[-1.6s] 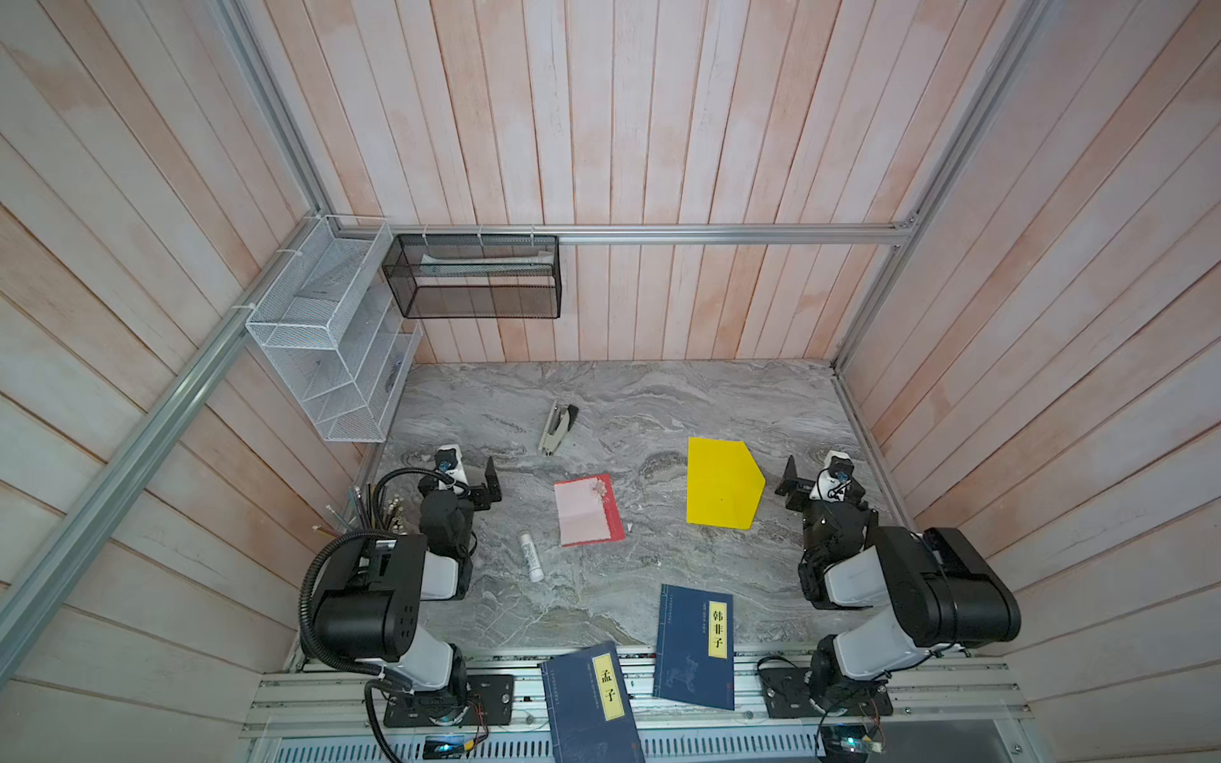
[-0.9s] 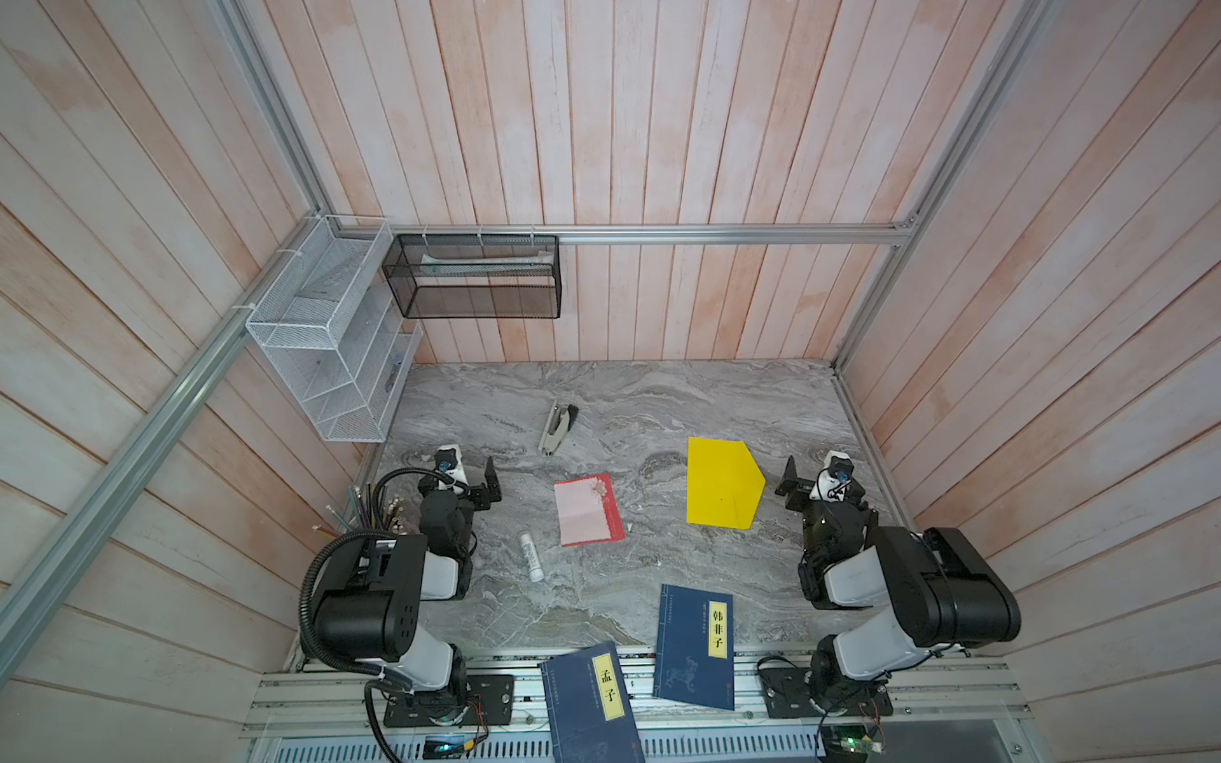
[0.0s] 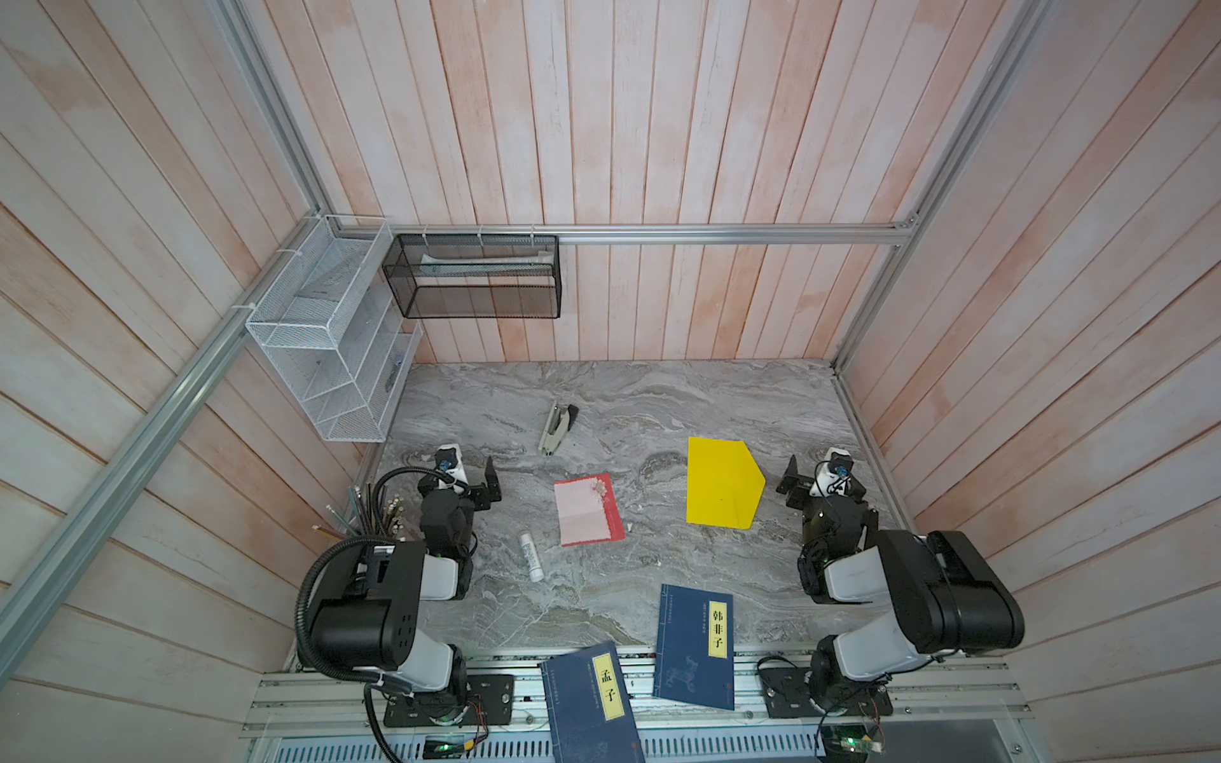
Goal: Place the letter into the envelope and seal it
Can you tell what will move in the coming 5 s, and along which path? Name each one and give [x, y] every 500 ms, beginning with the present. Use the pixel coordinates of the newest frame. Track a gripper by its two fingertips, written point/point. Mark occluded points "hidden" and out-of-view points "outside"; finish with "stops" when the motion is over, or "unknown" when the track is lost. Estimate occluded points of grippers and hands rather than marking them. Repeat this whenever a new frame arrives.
red and white letter card: [588, 509] [588, 509] [588, 509] [588, 509] [588, 509] [588, 509] [584, 507] [585, 501] [599, 490] [640, 454] [666, 427]
robot's left gripper: [443, 465]/[490, 460] [453, 408]/[497, 396] [513, 486]/[549, 473] [526, 509]/[561, 495] [526, 511]/[561, 497] [526, 511]/[561, 498] [527, 510]/[562, 498] [529, 511]/[564, 499] [539, 509]/[571, 495] [563, 501]/[589, 484] [604, 484]/[614, 462]
robot's right gripper: [794, 457]/[843, 469] [784, 374]/[823, 396] [655, 471]/[679, 490] [620, 513]/[638, 533] [611, 528]/[625, 545] [607, 527]/[614, 539] [607, 525]/[608, 528] [608, 517]/[609, 518] [617, 501]/[617, 502] [650, 460]/[650, 461] [687, 435]/[687, 436]

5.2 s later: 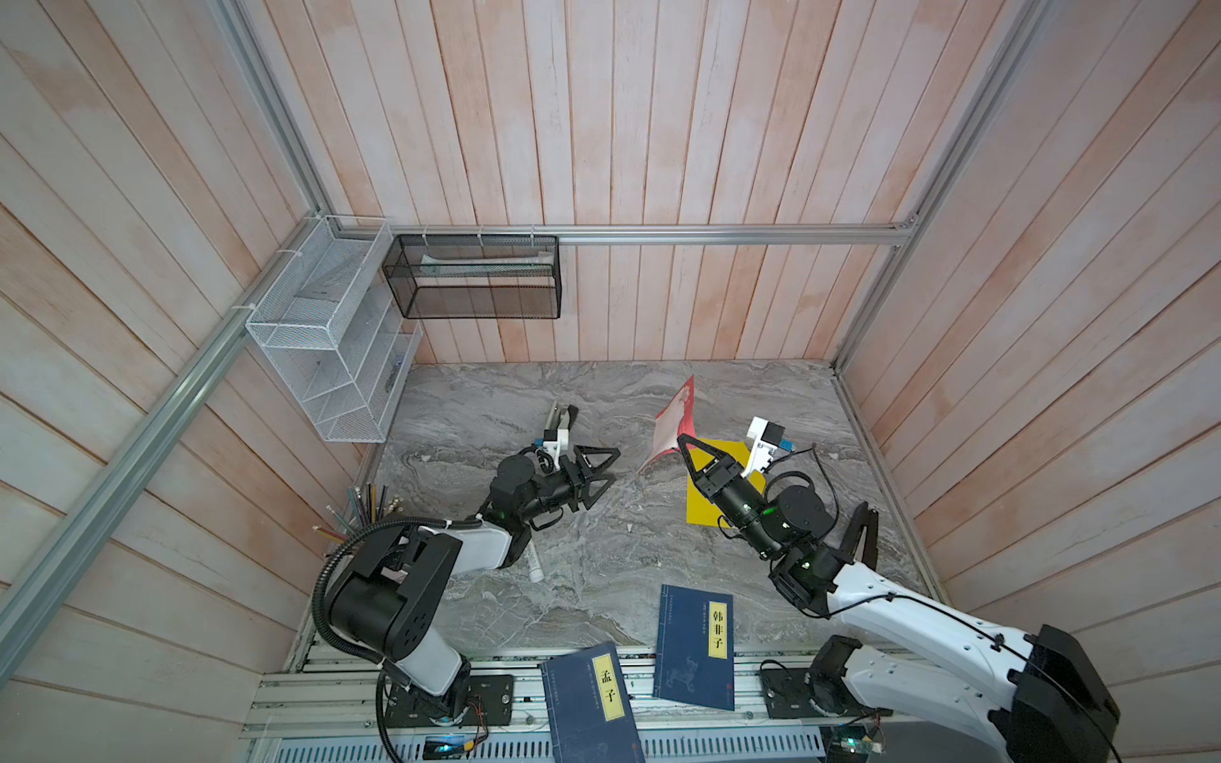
red and white letter card: [672, 423] [649, 433] [644, 439] [641, 443] [630, 439] [635, 427] [645, 433] stops
robot's left gripper: [614, 475]/[619, 452] [626, 448]/[623, 427] [627, 431]/[626, 419] [625, 423]/[625, 423] [614, 412]/[614, 411] [616, 400]/[616, 400] [622, 410]/[623, 409] [627, 417]/[628, 416] [633, 421]/[633, 420] [636, 424]/[636, 423] [639, 428]/[639, 428]
robot's right gripper: [681, 436]/[681, 436] [669, 450]/[669, 450] [672, 465]/[672, 465] [679, 462]/[680, 468] [693, 476]/[703, 476] [666, 492]/[677, 497] [656, 457]/[663, 459] [657, 452]/[663, 454] [662, 443]/[665, 446] [668, 434]/[665, 439] [668, 433]/[666, 438]

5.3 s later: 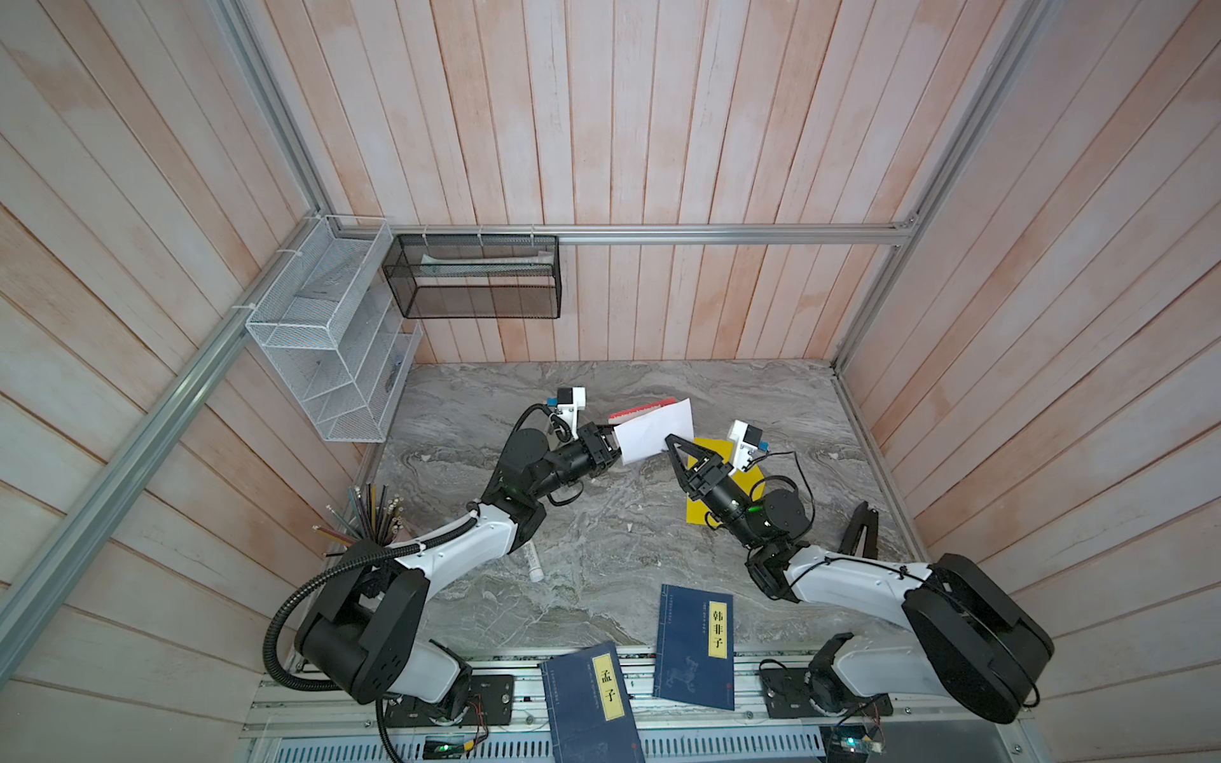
red and white letter card: [651, 429] [651, 429] [656, 427] [660, 432] [664, 437] [654, 464] [641, 492] [634, 503] stops
robot's left gripper: [639, 428]/[639, 428] [640, 428]/[640, 428] [640, 432]/[642, 428] [585, 432]/[600, 425] [580, 431]/[606, 442] [594, 439]/[626, 475] [599, 454]/[626, 499] [622, 482]/[636, 514] [629, 499]/[630, 501] stops
robot's right gripper: [669, 437]/[667, 440] [669, 439]/[668, 440] [676, 438]/[676, 438] [689, 418]/[689, 418] [678, 428]/[679, 428] [667, 464]/[667, 463] [655, 491]/[656, 490] [645, 503]/[646, 502] [644, 512]/[646, 498] [650, 509]/[653, 492] [647, 498]/[647, 494]

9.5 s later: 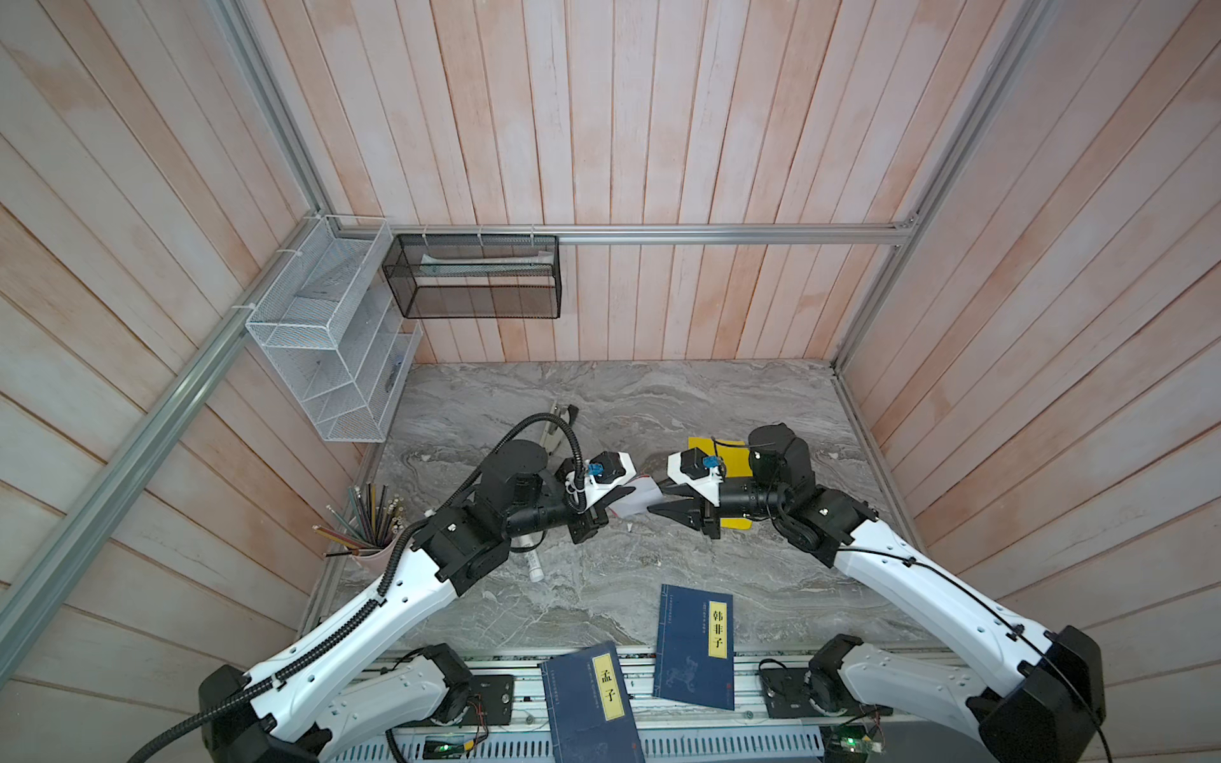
red and white letter card: [633, 496] [628, 483] [622, 471] [617, 462] [607, 461] [581, 469] [568, 478] [568, 486] [568, 486] [568, 486] hidden
robot's left gripper: [632, 488]/[633, 490] [626, 477]/[633, 492] [572, 415]/[618, 459] [548, 430]/[598, 461] [542, 445]/[591, 470] [540, 451]/[588, 473] [542, 453]/[589, 475] [539, 454]/[586, 476] [541, 454]/[587, 477] [555, 450]/[599, 470] [608, 466]/[643, 483]
robot's right gripper: [649, 508]/[650, 490] [646, 494]/[647, 493] [639, 483]/[640, 482] [629, 458]/[630, 458] [619, 459]/[619, 459] [584, 470]/[584, 470] [576, 484]/[576, 485] [574, 483]/[586, 488] [585, 480]/[604, 486] [656, 440]/[675, 447] [772, 468]/[795, 481]

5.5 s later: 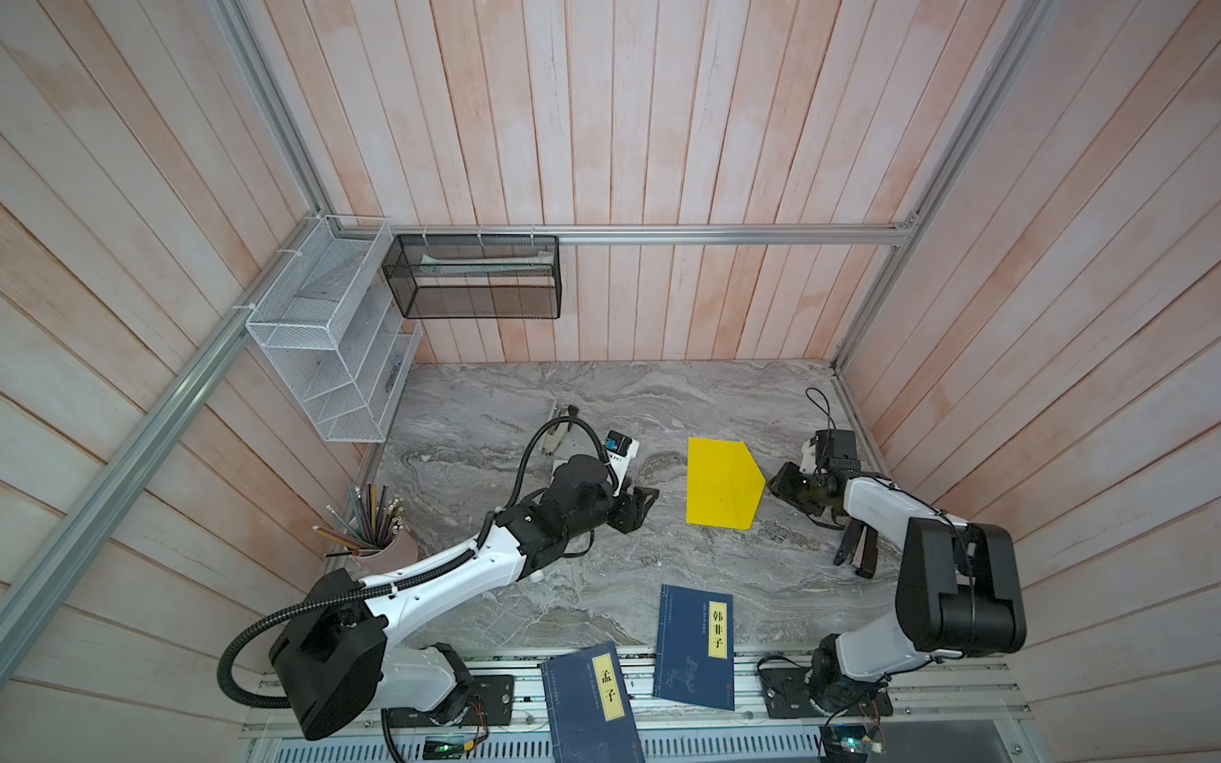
yellow envelope: [723, 483] [723, 483] [721, 483] [685, 489] [656, 497] [653, 508] stops
robot's left gripper: [632, 481]/[658, 494] [632, 481]/[658, 494] [632, 480]/[657, 493] [621, 472]/[648, 486] [615, 470]/[642, 484] [612, 468]/[639, 481] [607, 467]/[637, 480] [560, 454]/[592, 460] [523, 467]/[551, 462] [528, 487]/[554, 477] [540, 495]/[561, 486]
robot's right gripper: [769, 485]/[785, 494] [753, 477]/[762, 483] [754, 478]/[754, 478] [714, 471]/[715, 471] [679, 474]/[679, 474] [682, 491]/[682, 491] [679, 484]/[695, 493] [690, 440]/[710, 450] [619, 456]/[636, 464] [586, 466]/[598, 471] [582, 473]/[582, 473]

